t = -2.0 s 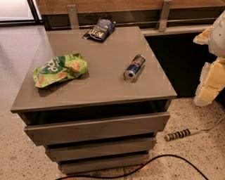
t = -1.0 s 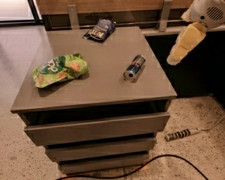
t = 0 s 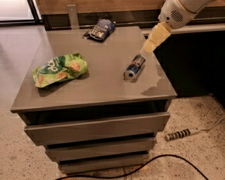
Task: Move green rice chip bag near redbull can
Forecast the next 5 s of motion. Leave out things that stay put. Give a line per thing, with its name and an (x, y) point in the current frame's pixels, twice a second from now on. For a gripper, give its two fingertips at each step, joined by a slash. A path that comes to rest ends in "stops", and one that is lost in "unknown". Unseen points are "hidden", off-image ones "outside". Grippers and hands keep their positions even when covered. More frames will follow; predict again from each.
robot gripper: (143, 53)/(159, 18) (136, 50)/(156, 18) (125, 43)/(147, 14) (112, 40)/(133, 11) (99, 47)/(117, 17) (90, 53)/(110, 22) (84, 53)/(106, 24) (82, 48)/(105, 22) (84, 43)/(106, 17) (83, 47)/(101, 19) (80, 52)/(96, 22)

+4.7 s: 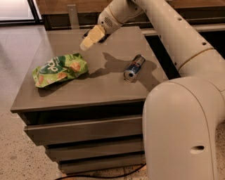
green rice chip bag: (60, 70) (60, 70) (60, 70) (60, 70) (60, 69) (60, 68) (60, 67) (66, 64) (71, 62) (81, 58) (91, 56)
robot gripper: (83, 48)/(99, 20) (79, 54)/(94, 24) (74, 59)/(90, 29) (73, 64)/(89, 35) (74, 66)/(87, 42) (76, 67)/(84, 51) (77, 67)/(82, 60) (81, 63)/(85, 56) (85, 59)/(88, 53) (94, 55)/(96, 48) (103, 53)/(105, 47)

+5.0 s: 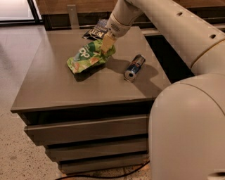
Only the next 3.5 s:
green rice chip bag: (91, 56) (98, 57) (105, 58) (106, 59) (107, 60) stops
redbull can: (134, 68) (134, 68) (134, 68) (134, 68) (139, 69) (148, 77) (163, 98) (144, 166)
robot gripper: (103, 53)/(105, 47) (110, 54)/(113, 48) (117, 55)/(120, 49) (118, 56)/(121, 50) (118, 57)/(123, 48) (117, 57)/(126, 43) (114, 59)/(129, 33) (122, 54)/(140, 23)

